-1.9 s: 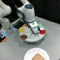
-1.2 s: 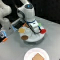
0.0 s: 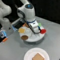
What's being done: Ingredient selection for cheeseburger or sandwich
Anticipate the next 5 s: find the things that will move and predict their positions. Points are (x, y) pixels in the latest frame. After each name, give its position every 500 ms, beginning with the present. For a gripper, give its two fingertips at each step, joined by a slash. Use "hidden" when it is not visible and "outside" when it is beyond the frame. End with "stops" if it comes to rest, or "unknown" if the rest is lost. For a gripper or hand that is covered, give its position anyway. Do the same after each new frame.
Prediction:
brown burger patty: (25, 38) (25, 38) (24, 37) (24, 37) (24, 37) (23, 37) stops
yellow cheese slice: (22, 30) (22, 30) (22, 30) (22, 30) (22, 30) (22, 30) (22, 29) (22, 29) (22, 29) hidden hidden
bread slice: (28, 25) (28, 25) (28, 25) (29, 24) (29, 24) (30, 24) stops
green lettuce leaf: (38, 25) (38, 25) (39, 25) (39, 25) (39, 25) (39, 26) stops
red tomato slice: (43, 31) (43, 31) (43, 32) (43, 32) (43, 32) (43, 32) stops
gripper: (35, 34)/(31, 30) (34, 34)/(31, 29) (34, 34)/(31, 29) (34, 33)/(32, 28) (34, 33)/(32, 28) (36, 31)/(33, 27) (36, 29)/(34, 25) (35, 29)/(34, 24) (31, 29)/(32, 24) (28, 30)/(29, 24) (24, 31)/(27, 26)

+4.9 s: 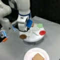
gripper: (25, 31)/(28, 25) (20, 33)/(25, 26) (14, 34)/(20, 28) (12, 35)/(18, 29) (14, 36)/(19, 29) (15, 39)/(19, 32) (16, 40)/(18, 33) (18, 40)/(19, 33) (19, 41)/(20, 33) (20, 41)/(21, 33) (20, 40)/(21, 33)

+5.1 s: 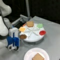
brown burger patty: (23, 37) (23, 37) (23, 37) (23, 37) (23, 37) (23, 37) (23, 37) (23, 37) (23, 38) (28, 42) (34, 50)
gripper: (20, 40)/(21, 33) (20, 40)/(21, 32) (22, 40)/(22, 33) (22, 40)/(22, 33) (22, 39)/(22, 34) (22, 37)/(22, 37) (22, 37)/(22, 37) (22, 38)/(22, 38) (22, 39)/(22, 39) (27, 43)/(27, 43) (32, 51)/(32, 50)

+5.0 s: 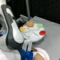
brown burger patty: (34, 50) (36, 55) (36, 55) (36, 56) (37, 56) (36, 56) (36, 56) (37, 56) (39, 56) stops
gripper: (32, 51)/(32, 50) (34, 56)/(34, 55) (35, 57)/(35, 56) (37, 57)/(37, 56) (37, 57)/(37, 57) (37, 58)/(37, 58) (37, 58)/(37, 58) (37, 58)/(37, 58) outside/(38, 56) outside/(39, 54) outside/(39, 53)

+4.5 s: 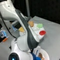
gripper: outside/(39, 54) outside/(39, 53) (36, 55)/(41, 46) (33, 46)/(38, 38) (30, 38)/(35, 32) (29, 32)/(35, 27) (28, 32)/(34, 27) (28, 30)/(33, 26) (28, 31)/(33, 27) (28, 31)/(34, 28) (29, 31)/(34, 28)

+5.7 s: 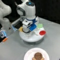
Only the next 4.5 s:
yellow cheese slice: (22, 29) (22, 29) (22, 29) (22, 29) (22, 29) (22, 30) (21, 31) (21, 32) (22, 34) (22, 35)
bread slice: hidden hidden hidden hidden hidden hidden hidden (26, 25) (24, 26) (23, 27)
green lettuce leaf: (40, 26) (40, 26) (40, 26) (40, 26) (40, 26) (39, 26) (38, 25) (37, 24) (35, 24) hidden
red tomato slice: (42, 33) (42, 33) (42, 33) (42, 33) (42, 33) (43, 32) (43, 32) (43, 30) (42, 28) (41, 27)
gripper: (29, 32)/(34, 28) (29, 33)/(34, 29) (29, 33)/(34, 29) (29, 33)/(34, 29) (29, 33)/(34, 29) (29, 33)/(34, 29) (30, 34)/(33, 29) (31, 34)/(33, 29) (32, 35)/(32, 29) (33, 35)/(32, 30)

